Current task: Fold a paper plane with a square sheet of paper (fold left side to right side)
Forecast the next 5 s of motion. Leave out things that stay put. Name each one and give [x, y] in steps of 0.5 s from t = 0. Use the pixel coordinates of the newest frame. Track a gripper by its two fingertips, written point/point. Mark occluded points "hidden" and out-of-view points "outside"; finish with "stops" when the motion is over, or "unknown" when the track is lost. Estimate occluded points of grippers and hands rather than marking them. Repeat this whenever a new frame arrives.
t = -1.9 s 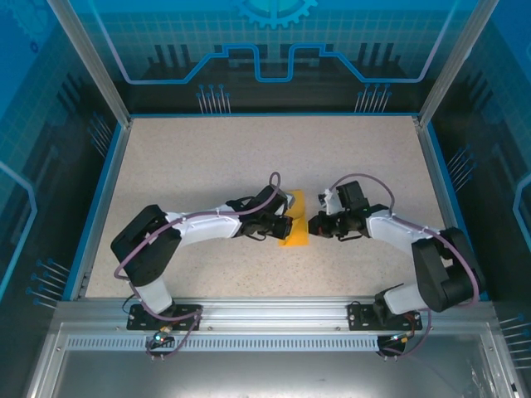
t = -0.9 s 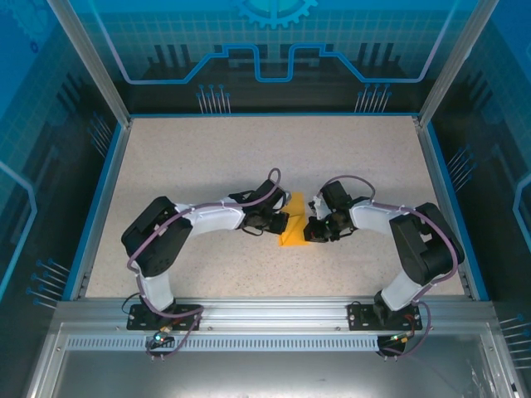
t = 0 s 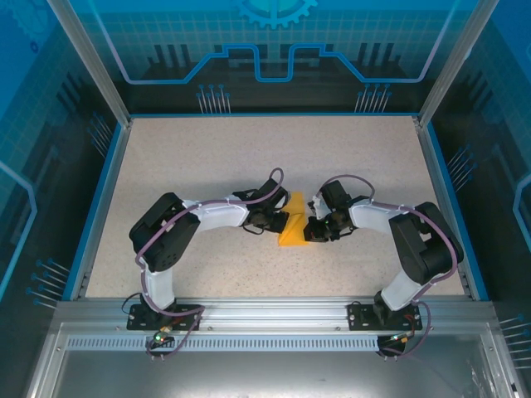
robot's left gripper: [280, 226]/[281, 226] [280, 226]/[280, 226] [280, 226]/[280, 226] [280, 226]/[281, 226] [279, 226]/[282, 226] [275, 221]/[283, 223] [284, 233]/[291, 235] [284, 241]/[291, 242] [281, 243]/[287, 244] stops
robot's right gripper: [306, 239]/[306, 239] [305, 239]/[305, 239] [295, 222]/[295, 222] [290, 220]/[290, 220] [294, 225]/[294, 225] stops

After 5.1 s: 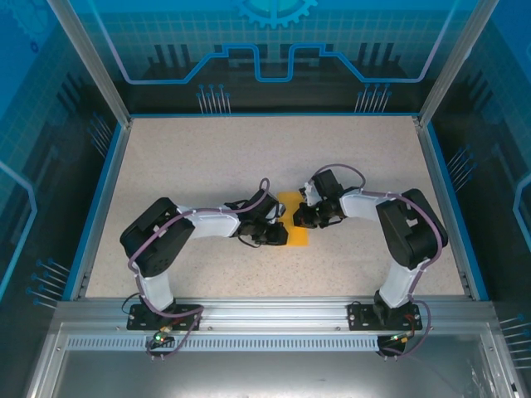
robot's left gripper: [281, 242]/[285, 242] [283, 243]/[284, 243] [282, 242]/[283, 242] [283, 241]/[284, 241] [283, 241]/[284, 240] [284, 241]/[286, 240] [301, 229]/[303, 229] [294, 237]/[296, 237] [281, 242]/[283, 242] stops
robot's right gripper: [294, 224]/[294, 224] [286, 229]/[286, 229] [285, 231]/[285, 231] [289, 229]/[289, 229] [299, 223]/[299, 223] [304, 219]/[304, 219] stops

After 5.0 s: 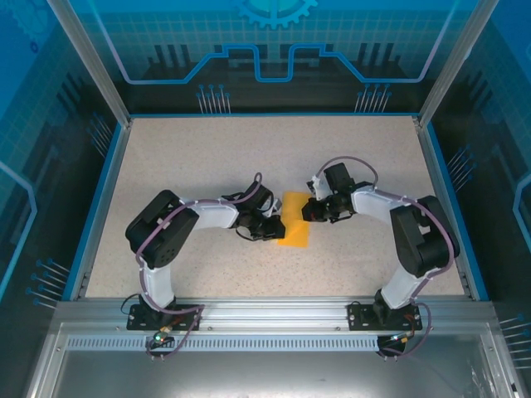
robot's left gripper: [281, 238]/[284, 238] [281, 239]/[283, 239] [281, 239]/[283, 239] [282, 238]/[284, 238] [283, 238]/[284, 238] [280, 233]/[288, 232] [278, 230]/[287, 229] [284, 225]/[287, 224] [283, 223]/[284, 222] [282, 222]/[282, 222] [265, 213]/[281, 209]
robot's right gripper: [303, 218]/[303, 218] [290, 233]/[290, 233] [290, 234]/[290, 234] [299, 228]/[299, 228] [311, 221]/[311, 221] [316, 211]/[322, 212] [311, 217]/[319, 220] [309, 218]/[317, 220] [302, 221]/[311, 224] [295, 220]/[303, 224] [298, 207]/[298, 207]

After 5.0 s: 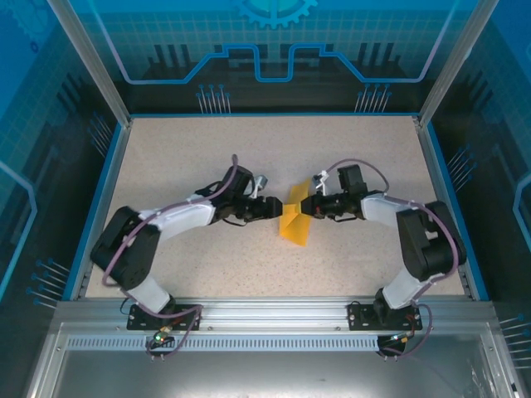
orange paper sheet: [296, 212] [296, 169] [294, 171] [292, 179] [261, 204] [258, 226] [269, 223] [280, 221] [285, 221] stops
robot's left gripper: [266, 216]/[281, 213] [276, 190]/[286, 185] [289, 186]/[292, 186] [288, 194]/[288, 194] [256, 217]/[256, 217] [257, 230]/[257, 231] [280, 231]/[288, 233] [283, 217]/[300, 217] [264, 218]/[280, 214] [265, 223]/[280, 220] [267, 227]/[280, 223]
robot's right gripper: [297, 211]/[297, 211] [299, 180]/[299, 180] [297, 181]/[297, 181] [303, 183]/[309, 179] [344, 189]/[374, 189] [354, 194]/[386, 196] [350, 196]/[380, 197] [330, 201]/[353, 202] [285, 207]/[296, 206] stops

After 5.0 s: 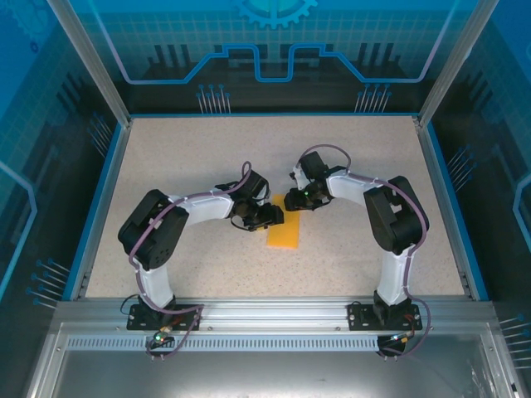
robot's left gripper: [267, 227]/[280, 223] [269, 228]/[279, 225] [274, 226]/[275, 226] [276, 226]/[276, 226] [276, 225]/[276, 225] [269, 224]/[278, 220] [285, 207]/[289, 206] [284, 216]/[287, 215] stops
robot's right gripper: [288, 208]/[296, 207] [287, 208]/[295, 207] [284, 208]/[298, 207] [287, 225]/[302, 217] [276, 240]/[284, 233] [282, 237]/[282, 237] [283, 237]/[283, 237] [286, 233]/[286, 233] [294, 230]/[294, 230] [296, 228]/[296, 228] [299, 228]/[299, 228]

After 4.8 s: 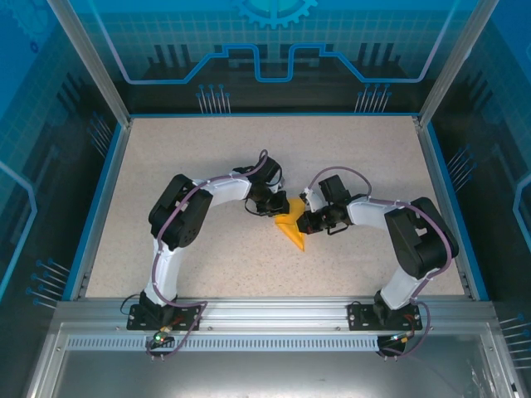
robot's left gripper: [284, 216]/[287, 215] [285, 216]/[287, 215] [285, 216]/[287, 215] [284, 215]/[288, 215] [281, 205]/[285, 204] [288, 224]/[291, 224] [283, 234]/[285, 234] stops
robot's right gripper: [297, 228]/[297, 228] [299, 228]/[299, 228] [300, 227]/[300, 227] [300, 228]/[300, 228] [299, 228]/[299, 228] [298, 229]/[298, 229] [298, 229]/[298, 229] [296, 226]/[302, 225] [296, 235]/[300, 235] [293, 245]/[297, 245] [294, 247]/[298, 247]

